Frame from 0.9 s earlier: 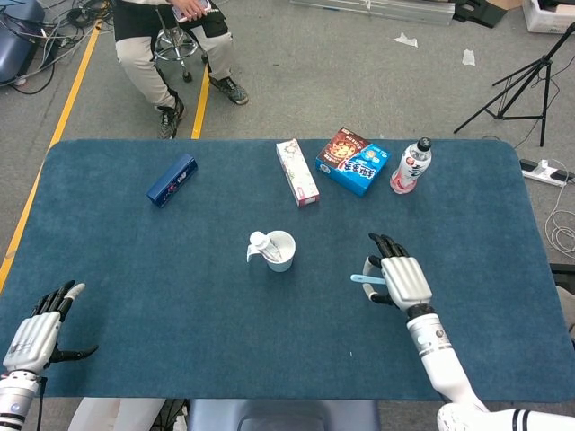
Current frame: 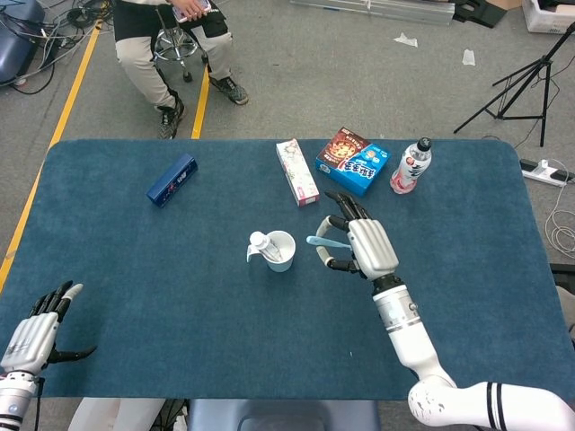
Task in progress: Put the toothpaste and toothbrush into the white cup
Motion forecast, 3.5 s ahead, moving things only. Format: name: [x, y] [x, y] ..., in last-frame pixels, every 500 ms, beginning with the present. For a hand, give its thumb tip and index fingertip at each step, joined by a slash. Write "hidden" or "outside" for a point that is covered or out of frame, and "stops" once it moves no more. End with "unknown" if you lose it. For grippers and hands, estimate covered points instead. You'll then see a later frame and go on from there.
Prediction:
light blue toothbrush: [331, 243] [310, 233] [290, 232] [275, 234] [266, 235] [267, 238] [275, 243] [279, 247]
left robot hand: [96, 347]/[83, 285] [93, 348]/[77, 286] [88, 350]/[72, 288] [85, 350]/[69, 288] [82, 351]/[66, 288] [82, 352]/[66, 290] [85, 353]/[69, 291] [89, 353]/[75, 292]
right robot hand: [319, 248]/[318, 236] [298, 237]/[297, 225] [279, 236]/[278, 224] [265, 238]/[263, 225] [257, 239]/[255, 226] [258, 241]/[257, 229] [271, 245]/[269, 225] [284, 247]/[280, 215]

